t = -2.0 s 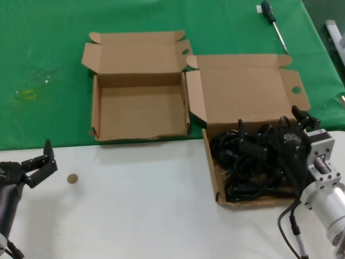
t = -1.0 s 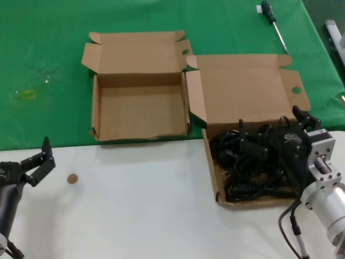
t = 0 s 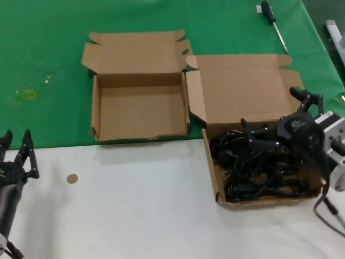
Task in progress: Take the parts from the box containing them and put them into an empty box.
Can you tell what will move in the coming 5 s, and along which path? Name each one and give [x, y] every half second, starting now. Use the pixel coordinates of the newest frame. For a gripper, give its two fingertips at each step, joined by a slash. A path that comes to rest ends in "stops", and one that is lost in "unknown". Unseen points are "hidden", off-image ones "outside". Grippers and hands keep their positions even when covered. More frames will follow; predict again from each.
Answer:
black bundled power cord: [258, 152] [258, 152] [258, 152] [258, 152] [258, 152] [258, 152] [253, 145] [246, 133] [239, 120] [178, 108] [144, 104]
robot's left gripper: [10, 136]/[31, 134] [17, 134]/[24, 134] stops
robot's right gripper: [246, 122]/[292, 91] [253, 132]/[278, 79] [277, 155]/[271, 99] [280, 166]/[262, 118] [273, 163]/[254, 122] [268, 163]/[254, 133] [265, 154]/[260, 142] [270, 146]/[268, 138] [243, 124]/[242, 115] [180, 108]/[179, 100] [143, 109]/[142, 101]

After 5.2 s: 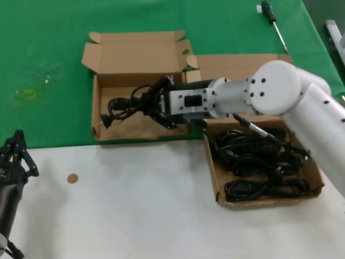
robot's left gripper: [18, 134]/[23, 134] [18, 134]/[23, 134] [18, 134]/[23, 134] [18, 134]/[23, 134] [18, 134]/[23, 134] [18, 134]/[23, 134] [13, 135]/[28, 134] [3, 138]/[37, 135] outside/[46, 139] outside/[48, 140] outside/[49, 141]
robot's right gripper: [142, 109]/[141, 101] [144, 110]/[143, 102] [144, 109]/[143, 98] [143, 115]/[139, 89] [148, 123]/[143, 83] [149, 128]/[144, 79] [143, 130]/[151, 79] [149, 127]/[172, 80] [170, 122]/[206, 85] [202, 121]/[248, 95] [239, 123]/[290, 109]

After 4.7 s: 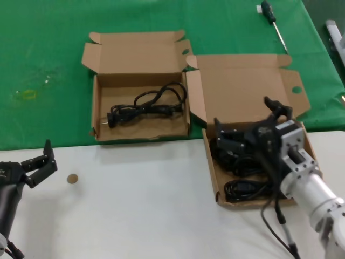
robot's right gripper: [218, 121]/[267, 101] [241, 123]/[293, 110] stops

